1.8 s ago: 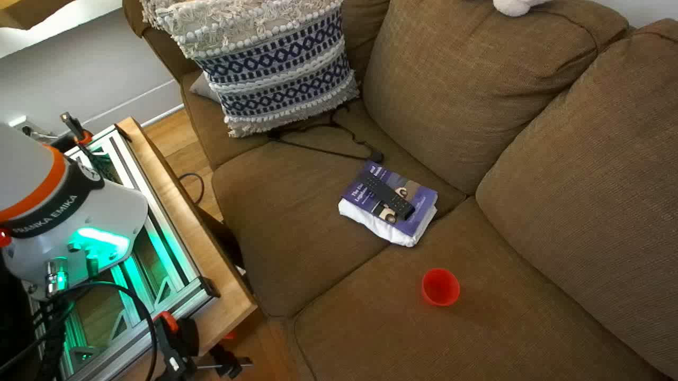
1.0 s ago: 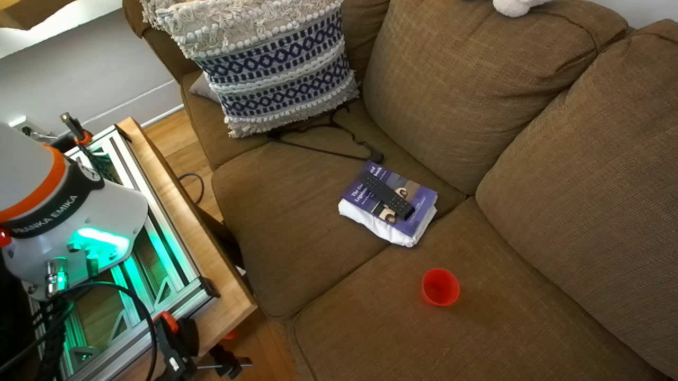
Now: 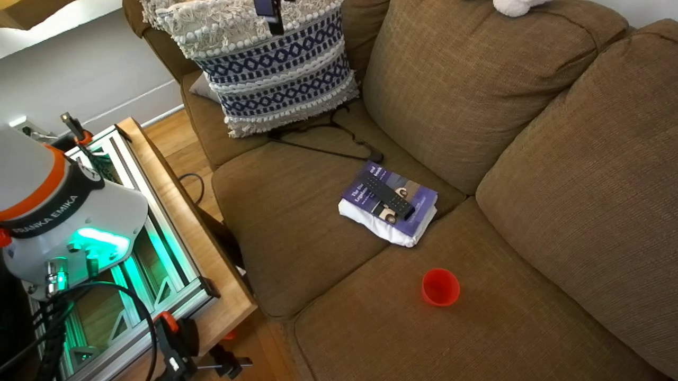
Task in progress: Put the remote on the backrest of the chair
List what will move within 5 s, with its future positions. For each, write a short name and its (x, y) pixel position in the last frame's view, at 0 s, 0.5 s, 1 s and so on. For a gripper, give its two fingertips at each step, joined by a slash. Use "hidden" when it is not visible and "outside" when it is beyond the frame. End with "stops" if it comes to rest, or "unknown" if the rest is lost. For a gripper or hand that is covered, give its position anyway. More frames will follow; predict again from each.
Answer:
gripper: (280, 34)/(291, 4) (298, 90)/(321, 56) (297, 88)/(321, 57) (323, 124)/(349, 106) (337, 146)/(364, 132) (346, 153)/(372, 137) (358, 176)/(383, 158) (364, 180)/(390, 162) (367, 197)/(389, 180) (375, 200)/(395, 181) (379, 200)/(398, 181)

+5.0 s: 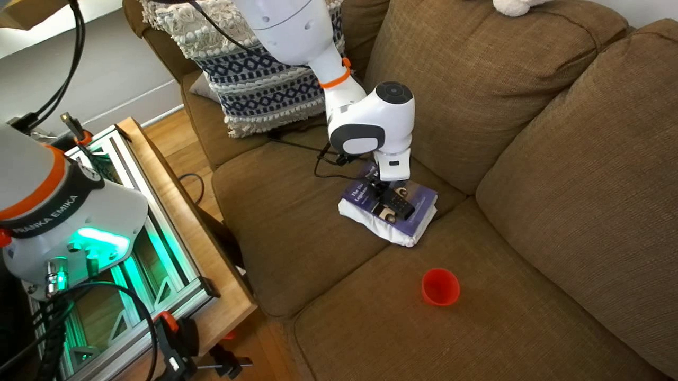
black remote control: (386, 195) (391, 192) (383, 162) (367, 127) (344, 110) (345, 68) (357, 23) hidden hidden hidden hidden
gripper: (379, 200)/(398, 181) (386, 199)/(396, 188) (386, 181)/(394, 168) (365, 140)/(368, 124) (336, 121)/(340, 103) (330, 114)/(335, 96) (374, 1)/outside outside outside outside outside

